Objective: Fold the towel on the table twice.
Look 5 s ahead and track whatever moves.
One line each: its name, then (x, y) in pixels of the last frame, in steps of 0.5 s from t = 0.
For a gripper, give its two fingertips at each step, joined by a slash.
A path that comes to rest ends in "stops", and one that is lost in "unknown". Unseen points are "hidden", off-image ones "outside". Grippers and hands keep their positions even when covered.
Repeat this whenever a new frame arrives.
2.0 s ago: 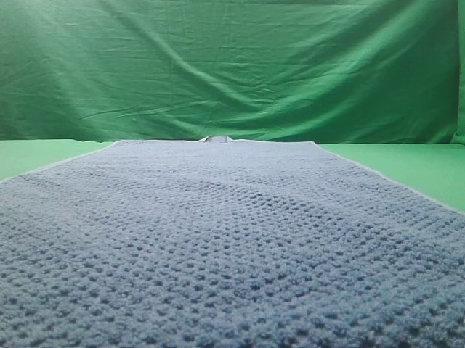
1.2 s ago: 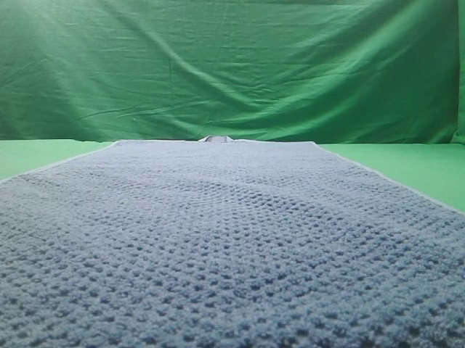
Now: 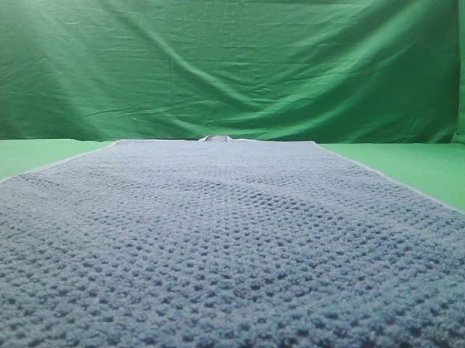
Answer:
left gripper: outside outside outside outside outside (0, 50)/(7, 47) (31, 103)/(39, 99) (33, 133)/(73, 126) (18, 138)/(89, 126) (18, 154)/(84, 144) (25, 171)/(75, 164)
right gripper: outside outside outside outside outside (411, 65)/(422, 67) (384, 119)/(394, 121) (343, 143)/(384, 147) (320, 158)/(386, 164) (322, 166)/(383, 171) (325, 166)/(376, 171)

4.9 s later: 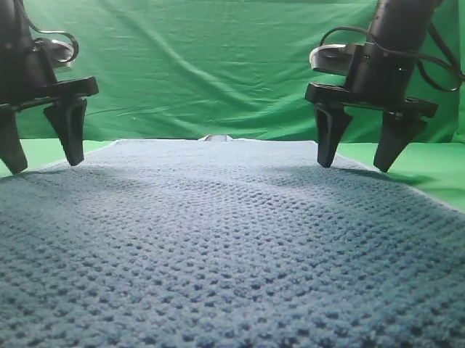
blue knitted towel: (230, 244) (230, 242) (228, 155) (218, 90) (217, 79) (219, 78) (225, 84) (230, 88) (231, 102) (231, 119) (232, 135)
left gripper: (20, 171)/(76, 164) (51, 167)/(71, 164) (91, 60)/(99, 58) outside outside outside outside outside outside outside outside
right gripper: (324, 166)/(381, 171) (329, 168)/(346, 170) (309, 42)/(317, 42) outside outside outside outside outside outside outside (458, 39)/(464, 42)

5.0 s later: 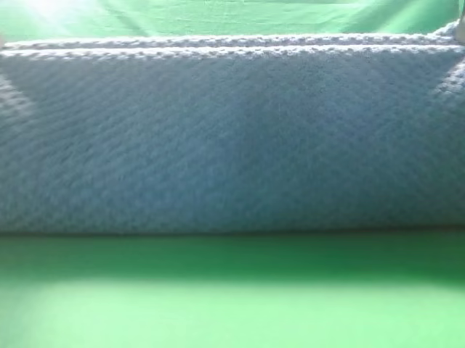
blue knitted towel: (232, 136) (232, 143) (234, 162) (232, 169) (232, 177) stops
left gripper: outside (64, 70)/(74, 67) (70, 115)/(80, 112) (64, 116)/(85, 111) (34, 102)/(105, 88) outside outside outside outside outside outside
right gripper: (458, 39)/(464, 42) (406, 65)/(415, 68) (369, 107)/(377, 109) (357, 118)/(377, 119) (341, 109)/(413, 106) outside outside outside outside outside outside

